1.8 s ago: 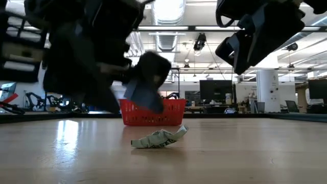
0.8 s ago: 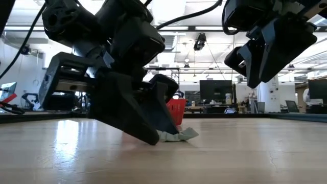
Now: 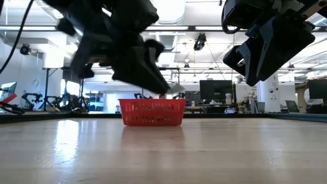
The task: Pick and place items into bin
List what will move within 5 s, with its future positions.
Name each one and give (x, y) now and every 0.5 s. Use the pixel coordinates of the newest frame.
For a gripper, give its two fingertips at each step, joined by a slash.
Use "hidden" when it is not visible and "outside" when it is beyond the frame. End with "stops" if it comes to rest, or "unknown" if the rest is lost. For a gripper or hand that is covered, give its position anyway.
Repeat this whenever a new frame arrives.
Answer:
crumpled paper wrapper: (172, 89) (161, 79) hidden hidden hidden hidden hidden hidden hidden hidden hidden
robot's left gripper: (168, 94)/(167, 94) (157, 80)/(157, 81) (154, 82)/(153, 86) (158, 54)/(158, 62) (137, 4)/(140, 7) (107, 6)/(109, 4) (96, 10)/(95, 7) (86, 2)/outside (77, 9)/(71, 3) (80, 22)/(76, 18) (82, 33)/(78, 29)
robot's right gripper: (260, 80)/(252, 84) (258, 81)/(251, 84) (252, 80)/(245, 83) (210, 40)/(205, 41) outside outside (239, 6)/(237, 8) outside/(242, 1) (254, 13)/(252, 16) (262, 24)/(260, 26) (258, 33)/(256, 34)

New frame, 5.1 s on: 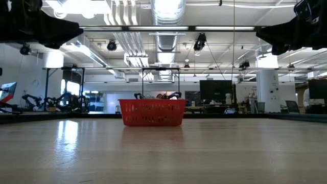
robot's left gripper: (82, 33)/(79, 30) (83, 45)/(79, 42) (83, 47)/(78, 45) stops
robot's right gripper: (258, 33)/(256, 35) (257, 39)/(255, 40) (257, 40)/(255, 41) (259, 46)/(257, 48) (258, 50)/(256, 52) stops

